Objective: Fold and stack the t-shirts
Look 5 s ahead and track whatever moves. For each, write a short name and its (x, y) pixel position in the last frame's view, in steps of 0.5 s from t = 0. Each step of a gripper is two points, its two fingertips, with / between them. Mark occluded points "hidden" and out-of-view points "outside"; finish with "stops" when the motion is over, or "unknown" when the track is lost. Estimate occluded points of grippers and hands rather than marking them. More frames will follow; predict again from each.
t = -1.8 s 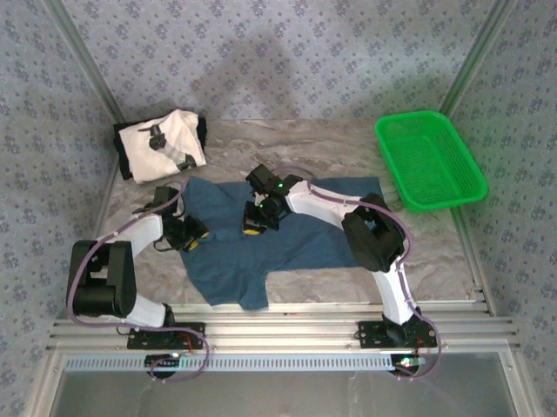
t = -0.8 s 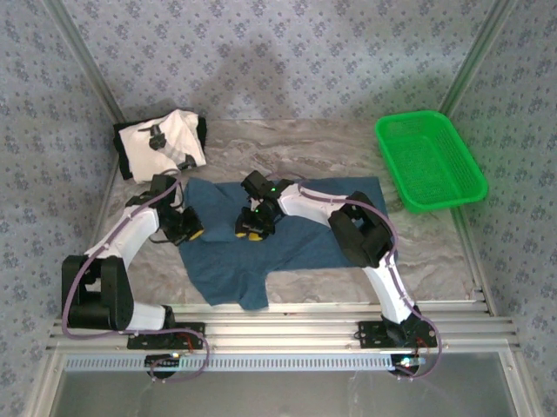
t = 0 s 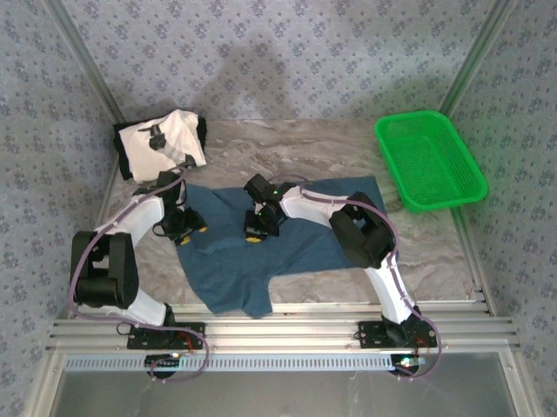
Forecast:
blue t-shirt: (278, 239) (278, 240) (278, 236) (280, 218) (281, 211) (283, 203) (284, 197) (284, 197) (284, 197) (285, 197) (284, 207)
left gripper: (205, 229)/(185, 242) (208, 215)/(189, 228) (219, 201)/(203, 211) (225, 181)/(210, 190) (216, 194)/(197, 212) (208, 208)/(184, 233) (204, 223)/(177, 253) (219, 241)/(195, 265) (231, 249)/(211, 268) (232, 245)/(226, 250) (223, 240)/(218, 245)
right gripper: (248, 240)/(257, 241) (263, 218)/(284, 223) (291, 193)/(305, 197) (298, 178)/(311, 185) (313, 192)/(331, 201) (329, 206)/(350, 217) (342, 219)/(367, 233) (345, 229)/(370, 245) (346, 234)/(372, 251) stops

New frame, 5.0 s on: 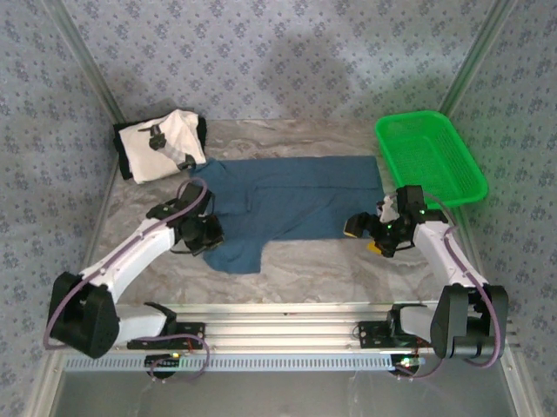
left gripper: (223, 240)/(218, 245) (227, 223)/(212, 235) (231, 207)/(207, 224) (218, 229)/(202, 246) (220, 232)/(212, 241) (212, 224)/(206, 229) (200, 248)/(195, 252) (193, 258)/(188, 263) (191, 257)/(186, 262) (189, 257)/(185, 262) (190, 243)/(185, 248)
right gripper: (346, 233)/(372, 249) (346, 233)/(372, 249) (346, 234)/(372, 249) (346, 231)/(372, 247) (347, 232)/(374, 248) (359, 230)/(386, 249) (372, 228)/(397, 248) (376, 229)/(395, 245) (378, 234)/(392, 248) (380, 240)/(390, 250) (381, 238)/(388, 245)

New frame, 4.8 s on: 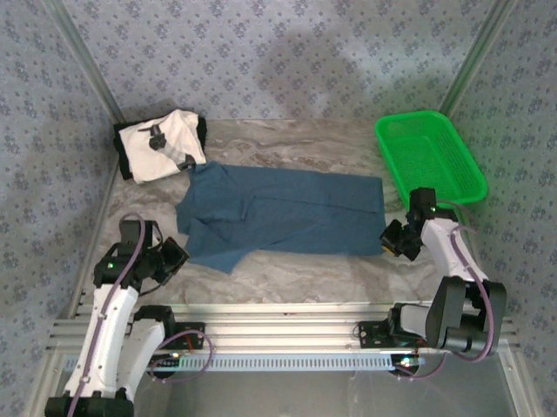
blue t-shirt: (277, 214) (279, 208) (281, 203) (282, 199) (282, 198) (283, 198) (283, 198) (283, 198) (283, 203) (283, 229) (284, 232)
green plastic basket: (431, 161) (431, 161) (431, 161) (431, 161) (430, 160) (426, 154) (424, 149) stops
left gripper: (188, 256)/(184, 262) (192, 224)/(188, 229) (197, 191)/(192, 196) (203, 168)/(198, 172) (212, 160)/(207, 163) (219, 146)/(208, 154) (219, 149)/(202, 162) (211, 194)/(201, 203) (213, 215)/(204, 221) (203, 241)/(192, 249) (222, 232)/(208, 247)
right gripper: (381, 243)/(388, 251) (381, 229)/(388, 236) (381, 215)/(387, 221) (381, 208)/(387, 213) (381, 208)/(387, 213) (379, 195)/(390, 203) (364, 186)/(382, 197) (339, 202)/(352, 208) (329, 212)/(340, 217) (327, 238)/(342, 244) (319, 228)/(332, 236)

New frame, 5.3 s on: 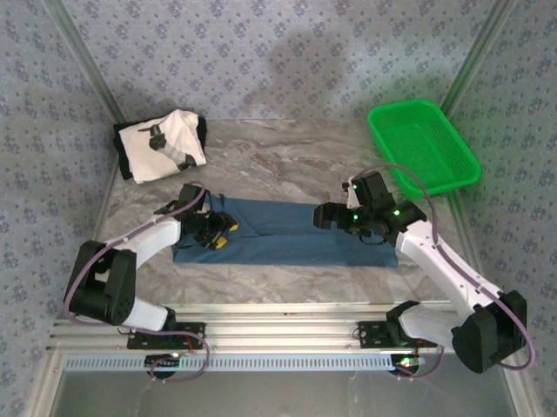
blue t-shirt: (284, 232) (284, 233) (284, 233) (284, 231) (284, 229) (285, 227) (295, 213) (306, 203) stops
left gripper: (237, 227)/(220, 245) (240, 225)/(228, 236) (245, 215)/(238, 221) (266, 199)/(249, 211) (252, 192)/(231, 210) (224, 220)/(202, 238) (239, 186)/(219, 200) (260, 137)/(244, 152) (263, 117)/(245, 137) (261, 136)/(245, 152) (293, 190)/(275, 201)
right gripper: (314, 217)/(324, 227) (314, 217)/(325, 228) (317, 215)/(327, 226) (319, 221)/(332, 231) (332, 232)/(357, 242) (343, 243)/(378, 258) (332, 252)/(364, 269) (293, 242)/(322, 265) (297, 210)/(331, 231) (352, 224)/(385, 241) (337, 252)/(358, 262)

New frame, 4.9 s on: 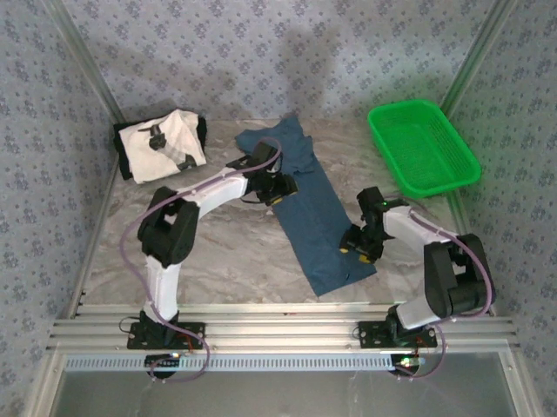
blue t-shirt: (307, 206) (294, 205) (284, 207) (284, 207) (284, 207) (284, 207) (284, 207) (282, 206) (280, 205) (276, 210) (274, 199)
left gripper: (295, 191)/(277, 202) (283, 186)/(265, 196) (266, 191)/(244, 200) (267, 241)/(245, 252) (268, 274)/(248, 284) (267, 281)/(254, 289) (266, 287)/(258, 291) (267, 286)/(261, 290) (264, 284)/(258, 288) (256, 285)/(251, 289) (250, 257)/(246, 262)
right gripper: (342, 250)/(364, 260) (314, 260)/(335, 270) (291, 265)/(317, 276) (308, 275)/(331, 284) (318, 281)/(339, 289) (318, 281)/(339, 289) (317, 281)/(338, 289) (311, 278)/(324, 283) (308, 275)/(315, 277) (308, 277)/(316, 281) (304, 254)/(311, 257)

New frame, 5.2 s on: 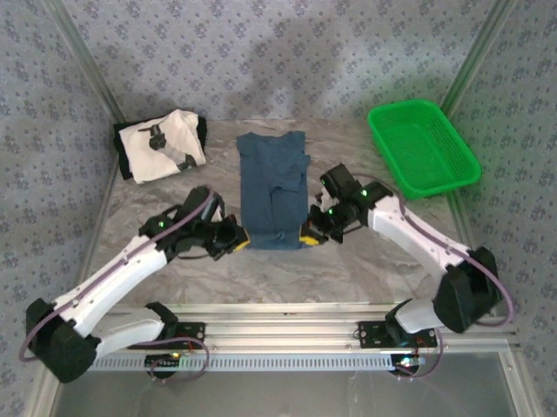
left gripper: (249, 241)/(244, 246) (242, 194)/(236, 199) (250, 182)/(244, 186) (251, 177)/(243, 183) (250, 174)/(238, 183) (243, 104)/(225, 120) (254, 185)/(236, 201) (256, 214)/(239, 230) (255, 220)/(238, 235) (255, 226)/(242, 237) (256, 229)/(250, 233)
right gripper: (301, 239)/(309, 242) (295, 192)/(302, 195) (301, 183)/(307, 187) (299, 178)/(307, 183) (295, 173)/(304, 180) (325, 112)/(338, 127) (306, 193)/(321, 204) (301, 217)/(314, 225) (302, 217)/(311, 223) (302, 222)/(309, 225) (303, 231)/(310, 235)

